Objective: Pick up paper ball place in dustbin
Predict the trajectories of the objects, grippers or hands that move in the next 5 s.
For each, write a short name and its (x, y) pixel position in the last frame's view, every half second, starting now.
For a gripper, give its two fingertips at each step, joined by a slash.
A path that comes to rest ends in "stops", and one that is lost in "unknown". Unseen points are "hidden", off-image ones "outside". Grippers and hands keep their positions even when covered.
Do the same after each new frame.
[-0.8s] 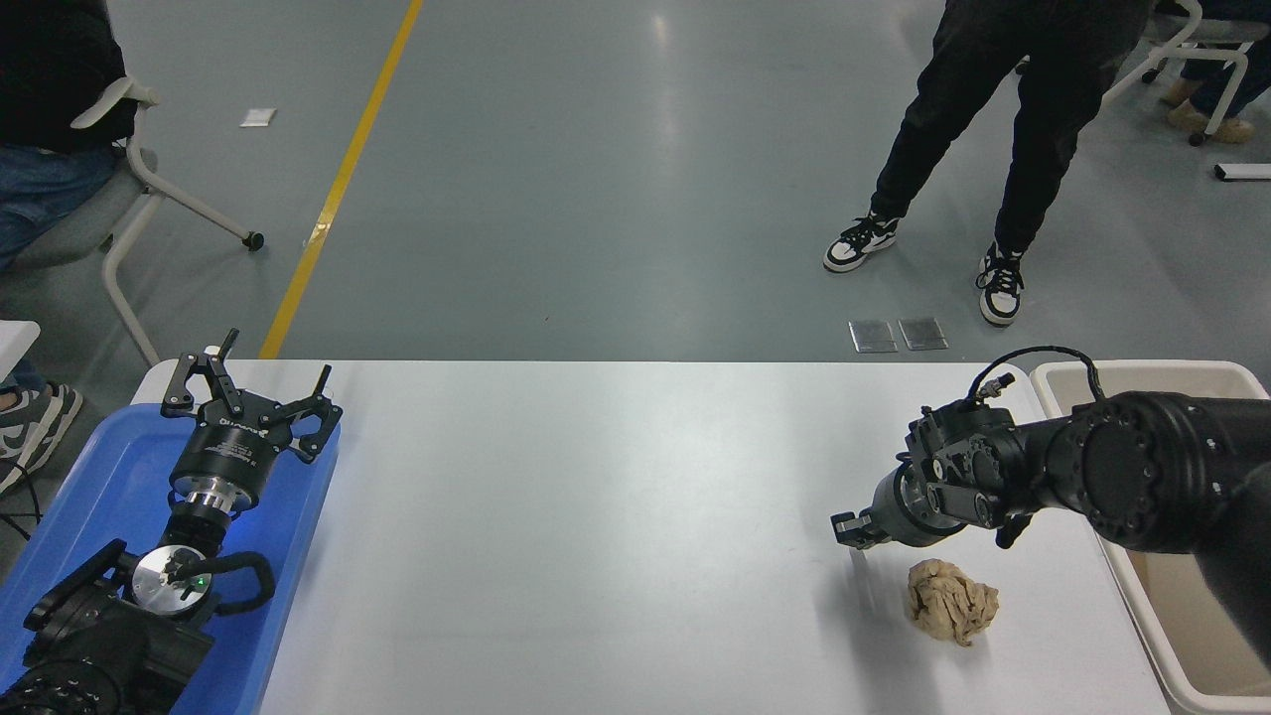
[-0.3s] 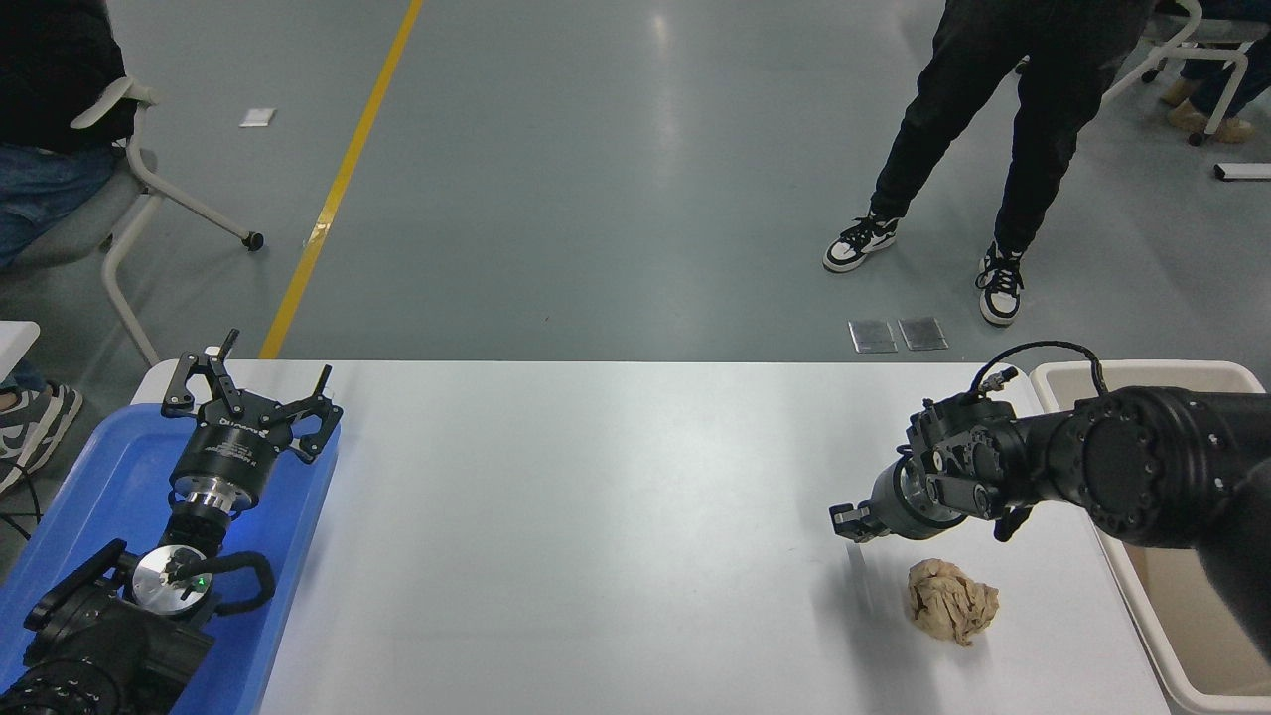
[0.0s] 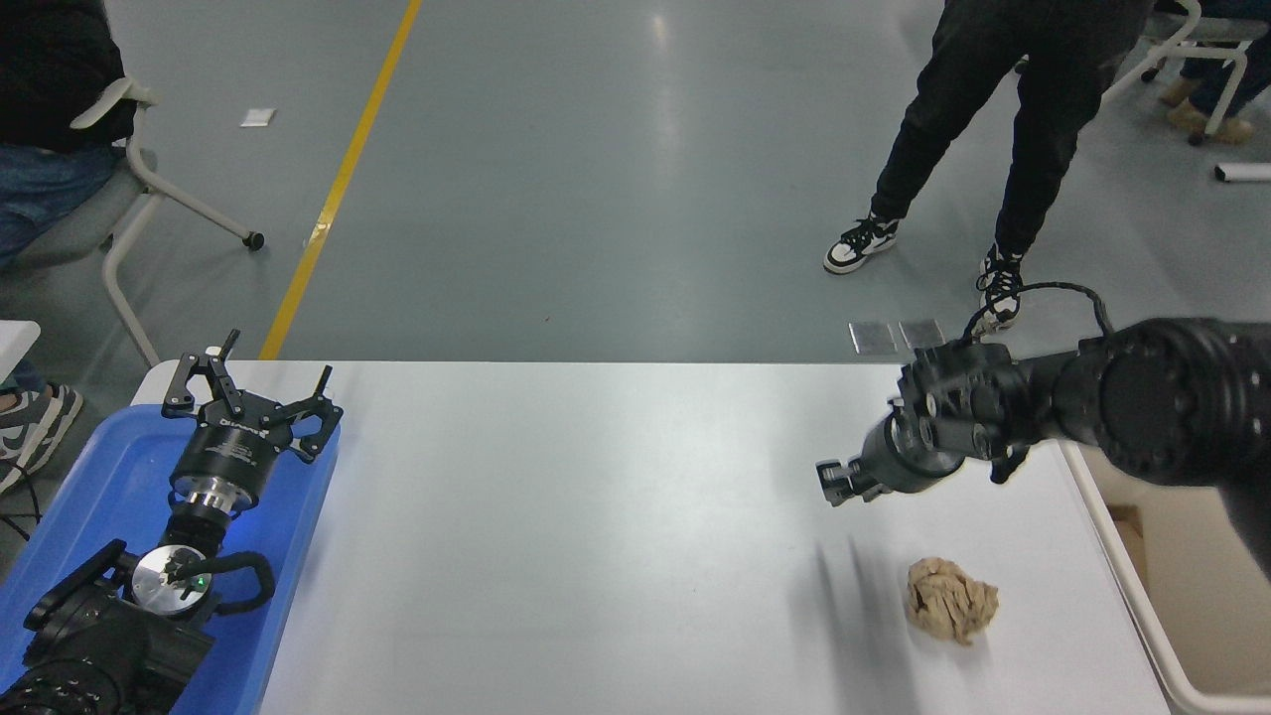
crumpled brown paper ball: (951, 602) (951, 602) (951, 602) (951, 602) (951, 602) (951, 602) (949, 602) (953, 569) (1001, 462) (1086, 340) hidden
robot's right gripper: (821, 504)/(894, 494) (860, 412)/(951, 408) (950, 305)/(1055, 294) (1051, 366)/(1161, 340) (997, 516)/(1084, 500) (914, 569)/(989, 561) (927, 601)/(991, 591) (934, 598)/(934, 598) (1017, 465)/(1017, 465) (1093, 344)/(1093, 344) outside

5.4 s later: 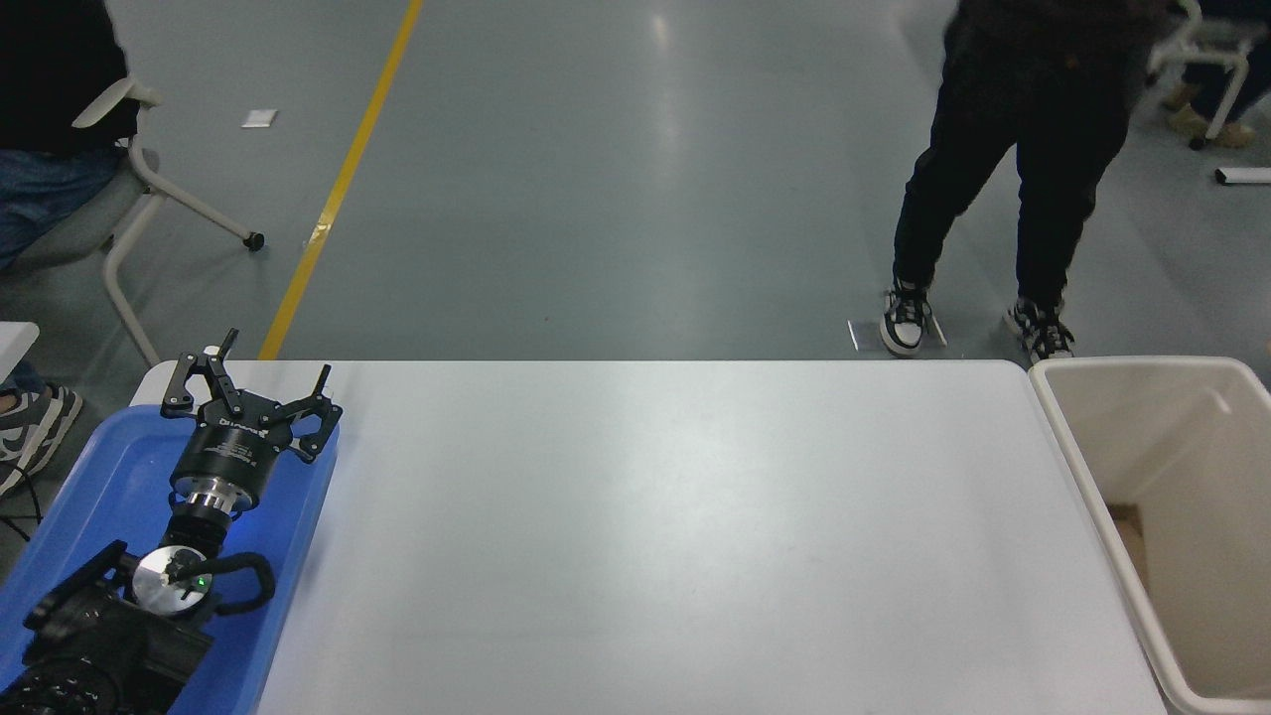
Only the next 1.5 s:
robot's right gripper: outside (1209, 499)/(1209, 499) (1151, 529)/(1247, 541) (1149, 490)/(1246, 496)

